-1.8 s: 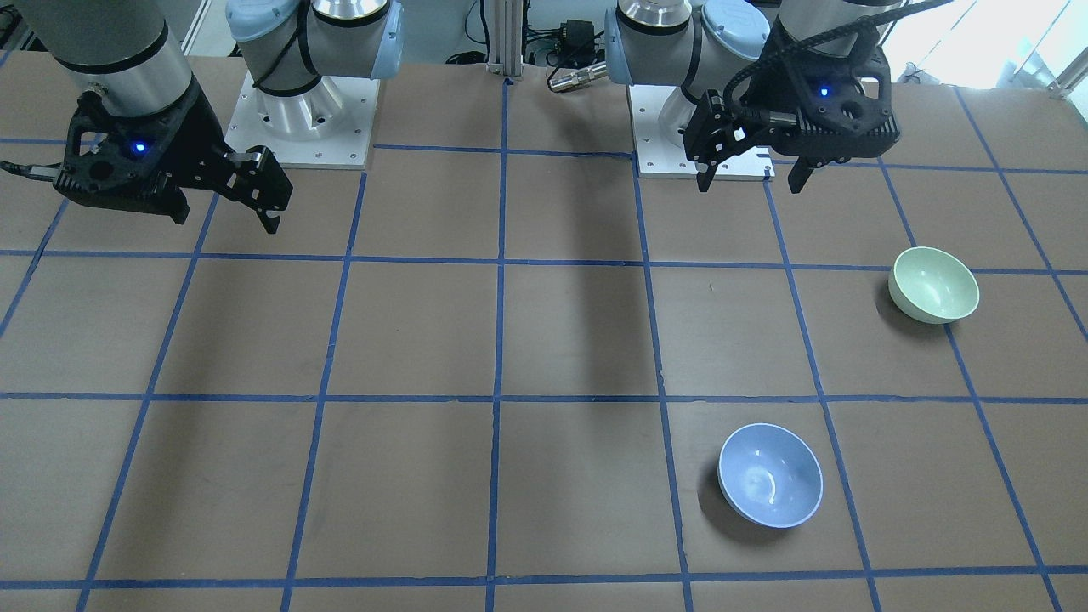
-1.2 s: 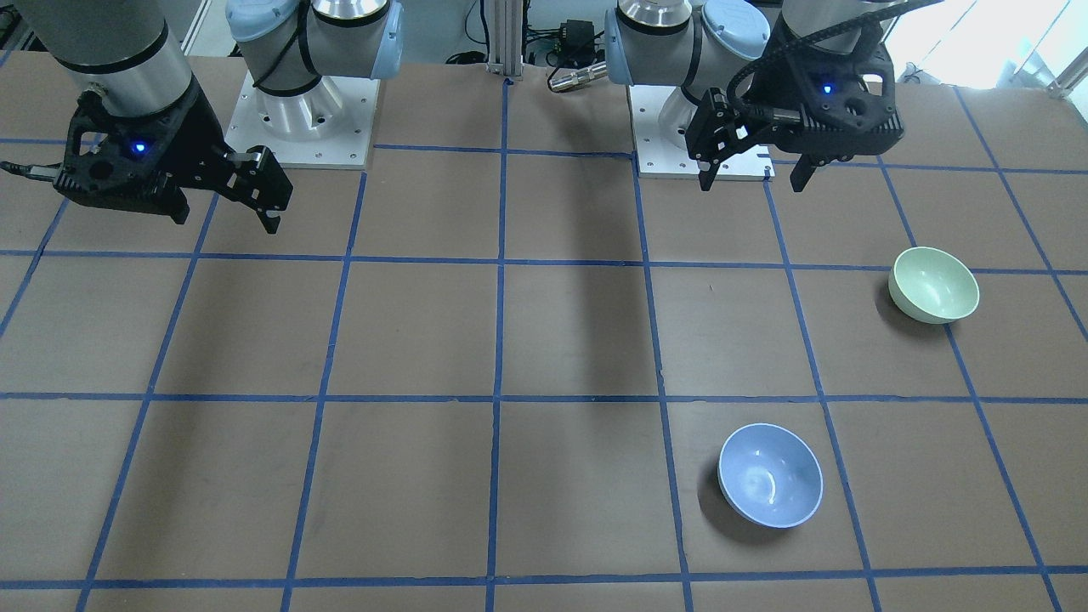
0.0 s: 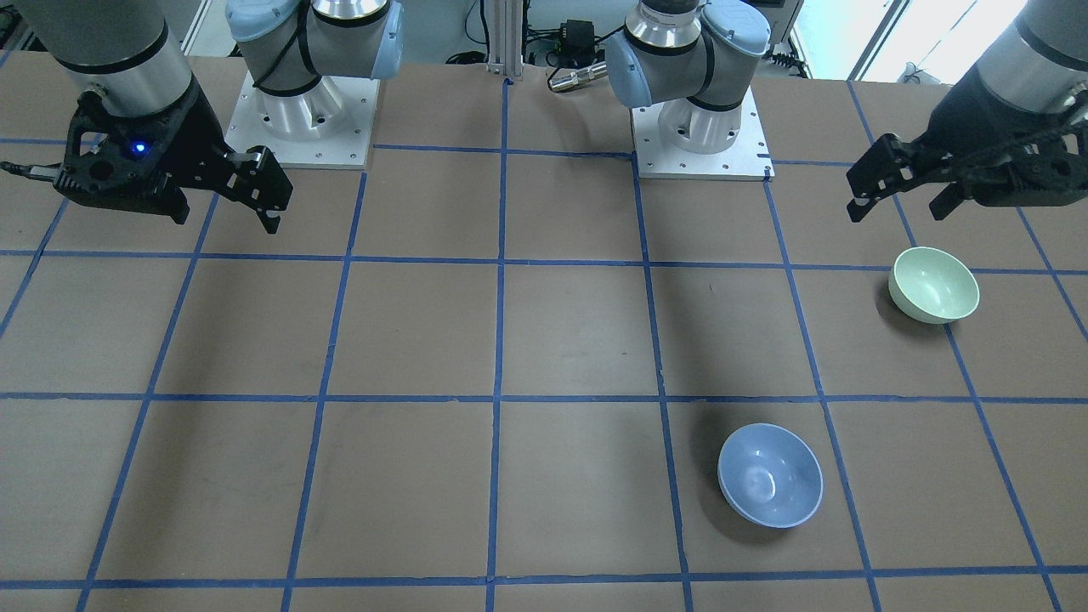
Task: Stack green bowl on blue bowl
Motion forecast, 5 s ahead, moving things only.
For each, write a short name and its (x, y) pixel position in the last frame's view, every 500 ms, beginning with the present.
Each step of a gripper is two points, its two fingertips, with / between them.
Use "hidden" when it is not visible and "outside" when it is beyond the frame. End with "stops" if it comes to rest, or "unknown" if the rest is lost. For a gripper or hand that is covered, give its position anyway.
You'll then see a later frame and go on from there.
robot's left gripper: (926, 215)/(851, 217) (992, 216)/(930, 215) (1025, 233)/(972, 229) (1027, 256)/(979, 252) (1010, 278)/(965, 273) (984, 288)/(942, 283) (977, 294)/(935, 289) (971, 297)/(930, 291) (961, 298)/(931, 293) (944, 297)/(937, 296) (944, 293)/(938, 292)

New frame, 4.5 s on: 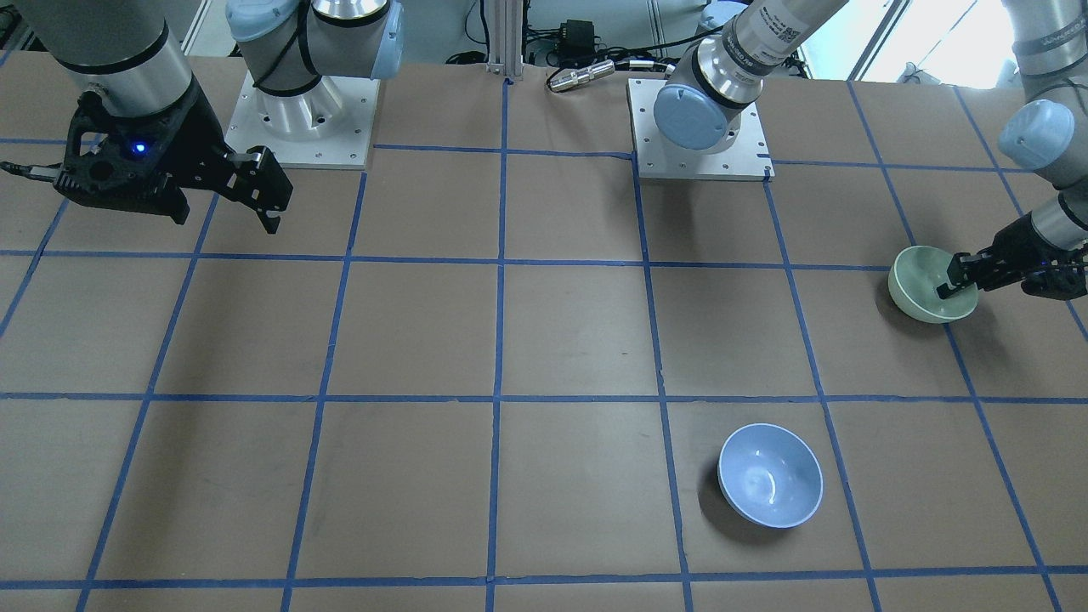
green bowl: (933, 284) (946, 280) (959, 276) (959, 282) (921, 313) (884, 344) (857, 376) (844, 410) (833, 444) (823, 461) (812, 462)
robot's left gripper: (944, 297)/(937, 296) (944, 293)/(938, 292) (963, 282)/(958, 281) (986, 291)/(982, 290) (972, 310)/(968, 309) (914, 337)/(909, 337) (865, 376)/(860, 377) (861, 411)/(857, 412) (851, 444)/(847, 445) (833, 456)/(829, 457) (814, 456)/(809, 457)

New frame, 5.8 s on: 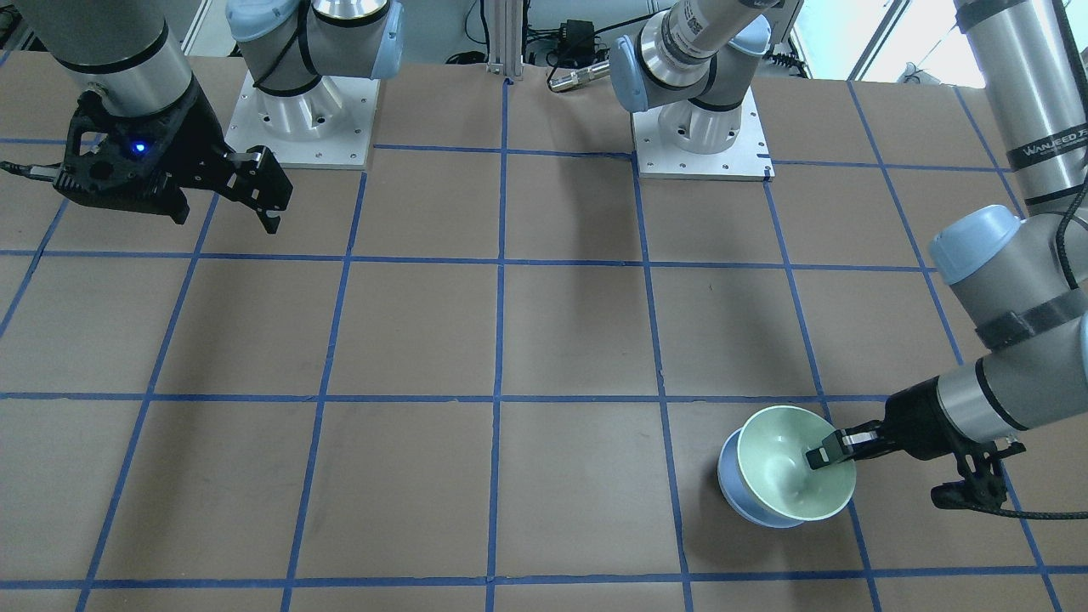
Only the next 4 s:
robot's left gripper: (812, 461)/(808, 461) (814, 457)/(805, 458) (842, 449)/(800, 455) (867, 424)/(818, 434) (859, 371)/(790, 379) (820, 275)/(741, 279) (796, 217)/(714, 217) (789, 199)/(706, 198) (795, 193)/(712, 192)

